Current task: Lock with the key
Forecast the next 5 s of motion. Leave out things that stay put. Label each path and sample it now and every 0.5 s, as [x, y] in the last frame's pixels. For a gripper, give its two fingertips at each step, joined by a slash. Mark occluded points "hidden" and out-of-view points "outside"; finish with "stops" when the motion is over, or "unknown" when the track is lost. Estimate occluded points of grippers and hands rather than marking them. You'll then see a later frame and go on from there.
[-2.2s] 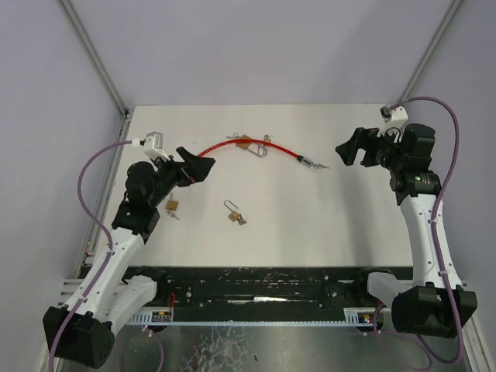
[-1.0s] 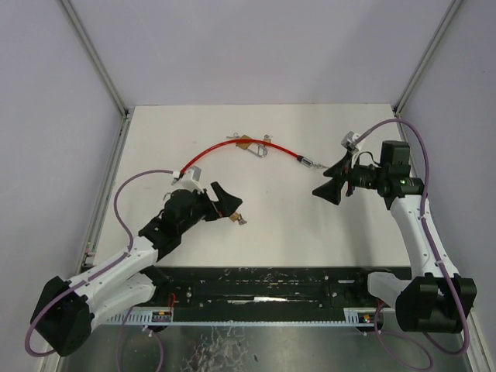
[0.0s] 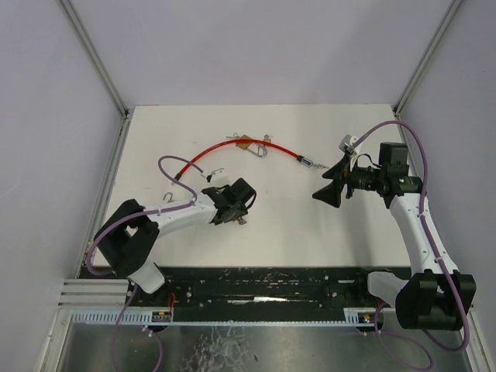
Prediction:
long-shackle brass padlock: [232, 212] hidden hidden hidden hidden hidden [272, 198] [275, 202] [276, 204] [276, 203] [276, 200]
small silver keys: [242, 221] [242, 221] [242, 221] [239, 222] [243, 222] [250, 220] [257, 217] [261, 218] [262, 218] [262, 215] [262, 209]
robot's left gripper: [223, 217]/[238, 211] [225, 218]/[239, 212] [226, 217]/[237, 212] [227, 217]/[234, 214] [228, 211]/[235, 210] [249, 197]/[256, 200] [265, 200]/[271, 205] [269, 203]/[273, 208] [269, 204]/[274, 209] [270, 204]/[274, 210] [265, 194]/[279, 209]
robot's right gripper: [313, 195]/[322, 176] [313, 195]/[322, 176] [313, 195]/[322, 176] [312, 195]/[322, 177] [307, 198]/[312, 182] [295, 208]/[295, 188] [293, 206]/[284, 184] [286, 201]/[280, 188] [283, 200]/[281, 196] stops

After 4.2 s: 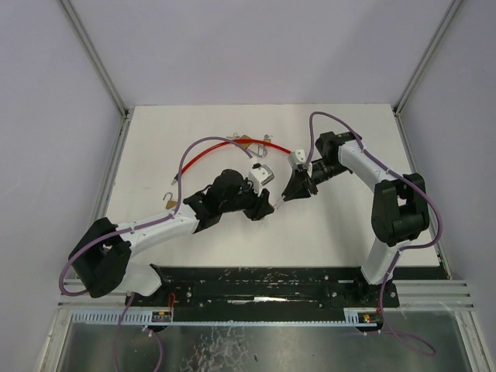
long-shackle brass padlock: [276, 205] [276, 202] [276, 199] [277, 204] [277, 207] [277, 209] [278, 211] [278, 217] [273, 219] [263, 225] [261, 229]
small silver keys: [263, 218] [262, 212] [261, 207] [260, 210] [260, 214] [264, 220] [260, 223] [263, 231] [261, 235] hidden hidden
robot's left gripper: [270, 204]/[274, 210] [270, 204]/[274, 210] [258, 188]/[275, 205] [252, 199]/[264, 223] [269, 208]/[274, 226] [272, 208]/[276, 221] [275, 213]/[276, 216] [276, 221]/[277, 224] [272, 221]/[272, 224] [260, 227]/[261, 229] [258, 230]/[259, 232]
robot's right gripper: [284, 201]/[282, 197] [283, 199]/[283, 199] [285, 194]/[285, 194] [290, 205]/[290, 205] [288, 204]/[288, 204] [288, 205]/[288, 205] [287, 207]/[287, 207] [286, 214]/[286, 214] [278, 216]/[278, 216] [267, 222]/[267, 222] [264, 226]/[264, 226]

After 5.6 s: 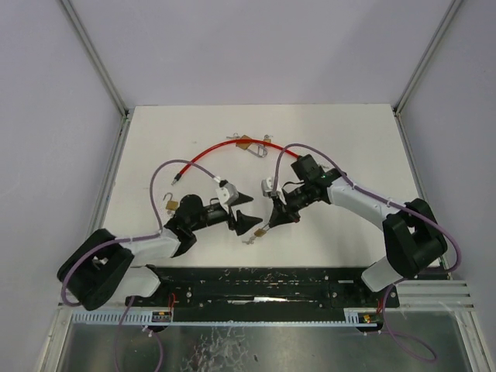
long-shackle brass padlock: [263, 229] [277, 219] [281, 211] [282, 210] [282, 210] [282, 210] [281, 210] [286, 206] stops
small silver keys: [249, 240] [264, 227] [267, 223] [269, 222] [269, 222] [268, 222] [267, 222] [272, 215] [274, 213] [274, 212] [273, 217]
robot's left gripper: [254, 200]/[263, 218] [244, 196]/[254, 214] [252, 201]/[260, 210] [262, 208]/[268, 216] [268, 210]/[272, 216] [274, 213]/[275, 214] [272, 216]/[272, 216] [263, 217]/[263, 218] [265, 208]/[269, 217] [273, 206]/[276, 214] [279, 209]/[280, 212]
robot's right gripper: [269, 225]/[269, 225] [284, 215]/[284, 215] [291, 207]/[291, 207] [292, 205]/[292, 205] [291, 204]/[291, 204] [291, 205]/[291, 205] [292, 205]/[292, 205] [297, 201]/[297, 201] stops

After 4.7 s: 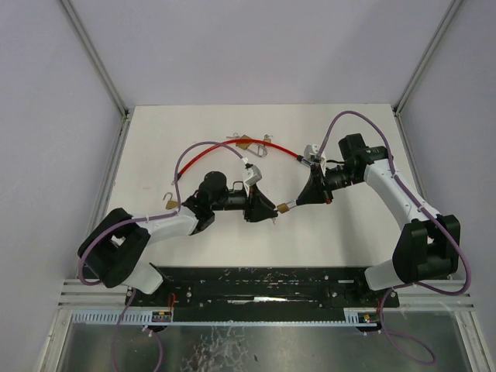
long-shackle brass padlock: [287, 206] [288, 207] [288, 208] [293, 200] [325, 183] [348, 175] [350, 181] stops
small silver keys: [274, 217] [272, 218] [262, 219] [262, 211] [300, 201] [329, 196] [340, 199] stops
robot's left gripper: [276, 207]/[278, 213] [281, 213]/[281, 213] [266, 220]/[266, 220] [262, 207]/[262, 207] [291, 190]/[291, 190] [331, 187]/[332, 187] [338, 186]/[342, 184] [321, 169]/[328, 169] [272, 177]/[284, 185] [225, 182]/[248, 190] [210, 188]/[231, 187]
robot's right gripper: [296, 202]/[296, 202] [296, 203]/[296, 203] [297, 205]/[297, 205] [297, 196]/[297, 196] [333, 176]/[333, 176] [358, 176]/[358, 176] [353, 181]/[354, 182] [355, 173]/[366, 182] [357, 161]/[369, 160] [322, 171]/[329, 157] [318, 185]/[324, 173]

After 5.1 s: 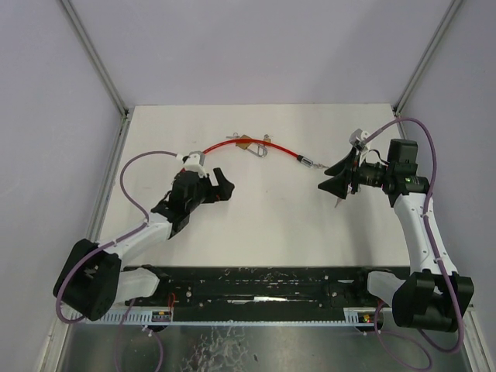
red cable lock: [243, 152] [243, 152] [243, 152] [243, 152] [244, 153] [243, 157] [251, 160] [259, 161] [267, 160] [275, 159] [294, 140]
robot's left gripper: [211, 187]/[233, 185] [226, 150]/[247, 151] [227, 132]/[242, 141] [213, 141]/[220, 148] [216, 145]/[217, 146] [216, 149]/[217, 149] [227, 145]/[228, 146] [237, 146]/[238, 147] [242, 148]/[244, 149] [244, 152]/[245, 153] [232, 138]/[251, 153]
robot's right gripper: [318, 185]/[324, 172] [318, 187]/[324, 175] [318, 188]/[324, 175] [318, 188]/[324, 175] [318, 188]/[324, 175] [318, 189]/[324, 177] [318, 190]/[323, 178] [316, 179]/[324, 159] [305, 162]/[313, 143] [309, 154]/[309, 154] [322, 120]/[323, 118]

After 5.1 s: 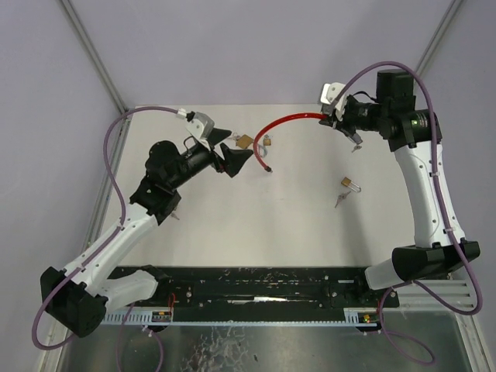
red cable lock: [300, 132] [278, 169] [274, 173] [269, 173] [261, 169] [264, 156] [266, 146] [270, 150] [275, 155] [288, 162] [294, 159]
robot's left gripper: [233, 133]/[253, 150] [270, 118]/[279, 136] [285, 139]/[291, 149] [285, 150]/[286, 152] [263, 143]/[264, 144] [261, 129]/[262, 131] [267, 130]/[267, 132] [271, 134]/[272, 135] [269, 113]/[277, 123] [281, 126]/[287, 134] [291, 133]/[295, 139]
robot's right gripper: [320, 120]/[321, 118] [306, 138]/[305, 136] [302, 139]/[302, 137] [301, 147]/[300, 122] [311, 160]/[318, 126] [298, 157]/[300, 138] [285, 112]/[281, 103] [282, 103]/[281, 102] [279, 108]/[279, 106] stops

